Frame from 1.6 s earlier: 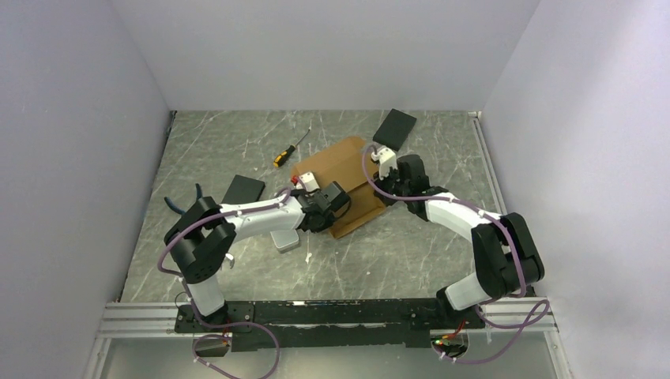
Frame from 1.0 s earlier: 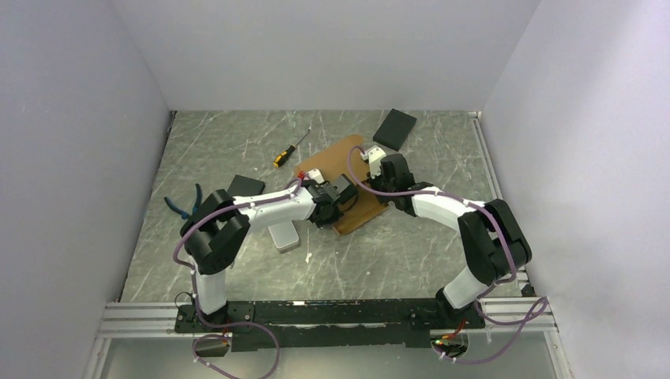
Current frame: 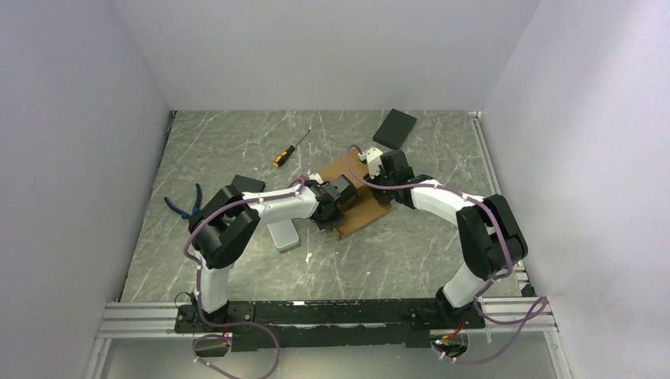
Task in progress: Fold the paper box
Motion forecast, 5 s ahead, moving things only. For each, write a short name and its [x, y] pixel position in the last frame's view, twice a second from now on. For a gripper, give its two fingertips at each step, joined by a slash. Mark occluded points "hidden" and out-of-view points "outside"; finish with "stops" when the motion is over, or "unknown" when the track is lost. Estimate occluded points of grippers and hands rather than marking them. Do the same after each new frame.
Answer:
robot's left gripper: [331, 226]/[331, 226] [330, 227]/[330, 227] [329, 228]/[329, 228] [327, 230]/[327, 229] [318, 232]/[325, 229] [311, 231]/[334, 227] [308, 223]/[333, 219] [290, 214]/[310, 201] [294, 210]/[311, 197] [295, 212]/[312, 202] [294, 213]/[311, 203]
robot's right gripper: [374, 196]/[379, 192] [376, 195]/[378, 194] [379, 203]/[382, 201] [375, 208]/[385, 198] [384, 193]/[400, 177] [380, 194]/[395, 177] [375, 204]/[387, 185] [367, 211]/[374, 197] [378, 199]/[389, 187] [390, 192]/[400, 187] [380, 178]/[392, 172]

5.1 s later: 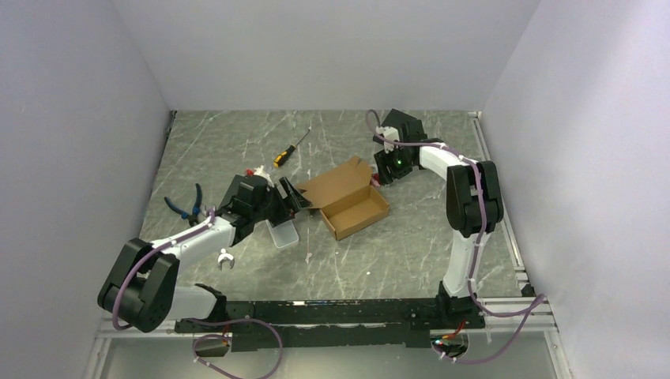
brown cardboard box: [345, 198] [345, 198] [345, 198] [345, 198] [345, 199] [342, 198] [335, 196] [310, 200] stops
small red bottle with white cap: [379, 179] [379, 178] [387, 167] [371, 193] [366, 209] [362, 209] [352, 208] [332, 218] [328, 224] stops
robot's left gripper: [294, 215]/[311, 204] [295, 216]/[311, 205] [295, 216]/[311, 206] [300, 219]/[315, 207] [303, 213]/[313, 205] [308, 203]/[312, 199] [301, 196]/[301, 196] [279, 201]/[279, 201] [276, 208]/[276, 208] [278, 207]/[278, 207] [281, 205]/[281, 205]
robot's right gripper: [379, 182]/[390, 176] [383, 181]/[388, 178] [391, 174]/[395, 171] [366, 205]/[368, 202] [363, 210]/[370, 199] [365, 206]/[373, 195] [374, 199]/[383, 190] [376, 193]/[386, 185] [372, 187]/[382, 178] [368, 185]/[376, 177] [366, 182]/[369, 179]

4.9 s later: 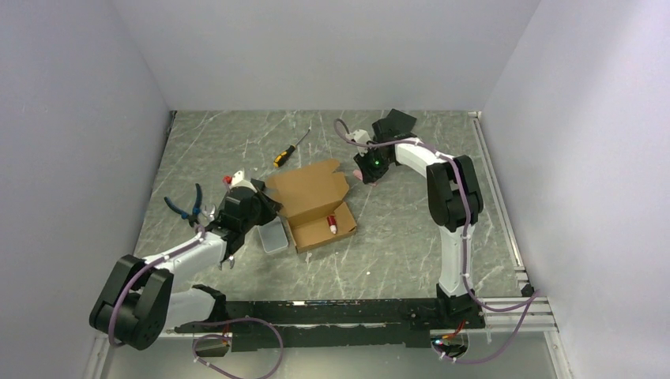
brown cardboard box: [311, 204] [317, 201] [322, 200] [326, 200] stops
small red bottle with white cap: [332, 224] [334, 218] [339, 217] [343, 217] stops
pink tube: [363, 177] [372, 175] [360, 195] [342, 220] [337, 226] stops
clear tape roll: hidden [371, 169] hidden hidden [371, 169] [371, 169] [372, 169] [377, 170] [386, 174] [363, 187] [334, 206]
robot's left gripper: [281, 205]/[281, 205] [285, 203]/[285, 203] [294, 198]/[294, 198] [295, 197]/[295, 197] [295, 196]/[295, 196] [294, 193]/[296, 192] [288, 196]/[296, 194] [274, 205]/[285, 201] [264, 219]/[276, 215] stops
robot's right gripper: [366, 182]/[369, 178] [382, 182]/[385, 178] [351, 211]/[352, 205] [352, 214]/[356, 199] [380, 165]/[392, 160] [375, 166]/[386, 162] [372, 168]/[381, 164] [380, 168]/[382, 167] [389, 172]/[392, 171] [362, 181]/[364, 179] [338, 205]/[340, 201]

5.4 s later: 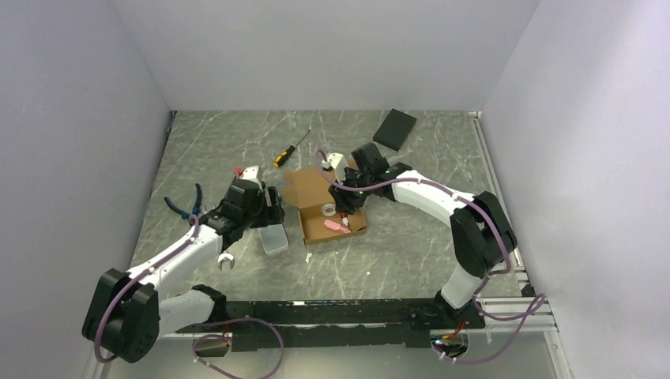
pink tube: [337, 226] [337, 226] [337, 226] [337, 226] [337, 226] [337, 226] [341, 227] [346, 228] [351, 229] [359, 231] [360, 229]
clear tape roll: [330, 209] [330, 209] [330, 209] [330, 209] [330, 209] [330, 209] [328, 216] [326, 225] [323, 234] [335, 245] [334, 241]
green and white glue stick: hidden hidden hidden hidden [274, 206] [307, 212] [322, 220] [326, 228] [331, 236] [343, 242] [343, 239]
robot's left gripper: [260, 216]/[283, 213] [263, 209]/[277, 208] [268, 202]/[278, 202] [269, 203]/[269, 203] [268, 200]/[269, 200] [312, 213]/[312, 213] [318, 209]/[331, 212] [286, 224]/[305, 225] [289, 232]/[306, 230] [290, 232]/[308, 229] [294, 235]/[312, 228]
robot's right gripper: [337, 210]/[343, 200] [346, 204]/[351, 192] [347, 203]/[353, 192] [348, 202]/[354, 191] [352, 199]/[358, 186] [359, 193]/[365, 180] [361, 196]/[366, 183] [356, 217]/[366, 199] [359, 212]/[363, 207] [362, 209]/[366, 204] [365, 205]/[365, 205]

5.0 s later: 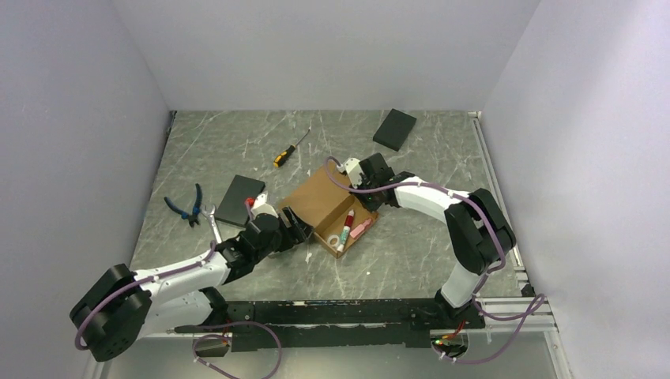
brown cardboard box: [331, 210] [331, 207] [332, 205] [337, 196] [338, 202] [343, 216] [343, 219] [342, 218] [352, 209] stops
small red bottle with white cap: [350, 219] [350, 216] [350, 214] [355, 212] [352, 224] [352, 239] [350, 245] [350, 244] [363, 230] stops
pink tube: [360, 228] [360, 226] [359, 225] [361, 222] [357, 235] [353, 252] [349, 255] [349, 254] [362, 239] stops
clear tape roll: [334, 241] [332, 237] [331, 234] [330, 225] [324, 231] [321, 238] [318, 238] [318, 236] [332, 224] stops
green and white glue stick: [343, 239] [342, 236] [341, 234] [341, 228] [335, 236] [330, 248] [326, 248] [326, 246] [339, 233] stops
robot's left gripper: [294, 235]/[312, 227] [286, 219]/[302, 208] [298, 207]/[298, 206] [304, 191]/[304, 191] [308, 190]/[308, 190] [316, 197]/[316, 197] [315, 198]/[315, 198] [311, 196]/[314, 199] [284, 193]/[303, 200] [280, 210]/[296, 212] [295, 201]/[307, 202]
robot's right gripper: [365, 205]/[365, 204] [365, 203]/[366, 202] [367, 202]/[367, 202] [369, 201]/[372, 200] [374, 195]/[383, 184] [374, 189]/[385, 168] [346, 200]/[349, 182] [350, 193]/[350, 192] [359, 184]/[359, 184] stops

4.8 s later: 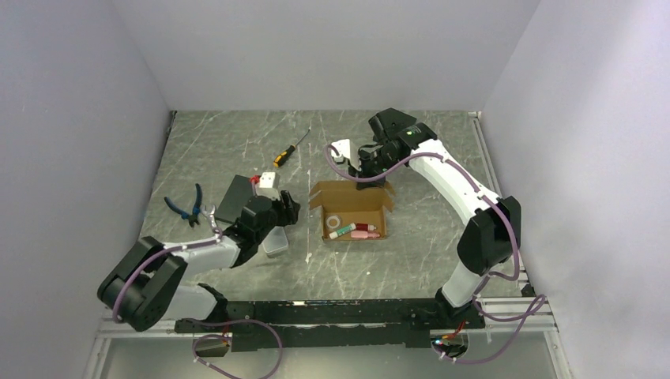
brown cardboard box: [353, 210] [354, 212] [355, 215] [355, 218] [355, 218] [356, 217] [356, 213] [355, 207] [350, 202] [347, 199] [344, 197]
small red bottle with white cap: [365, 226] [366, 227] [366, 225] [366, 224] [366, 225] [367, 224] [366, 219] [362, 211] [359, 208] [355, 205] [354, 204]
pink tube: [364, 235] [366, 235] [366, 234] [366, 232] [366, 232] [367, 231] [367, 227] [365, 221] [362, 216] [359, 212] [357, 211]
green and white glue stick: [341, 231] [343, 231] [344, 230] [344, 229] [344, 229] [345, 229] [345, 227] [344, 223] [341, 220] stops
robot's left gripper: [285, 204]/[299, 205] [311, 203]/[320, 206] [317, 204]/[326, 208] [310, 213]/[320, 217] [296, 193]/[316, 212] [319, 193]/[328, 204] [330, 207]/[330, 207] [328, 204]/[328, 204] [325, 200]/[325, 200] [322, 200]/[322, 200] [319, 196]/[319, 196]
robot's right gripper: [357, 188]/[357, 188] [358, 190]/[358, 190] [358, 193]/[358, 193] [358, 204]/[358, 204] [358, 203]/[358, 203] [358, 203]/[358, 203] [359, 207]/[359, 196] [394, 178]/[407, 165] [397, 175]/[400, 175] [378, 172]/[381, 172] [374, 177]/[376, 177]

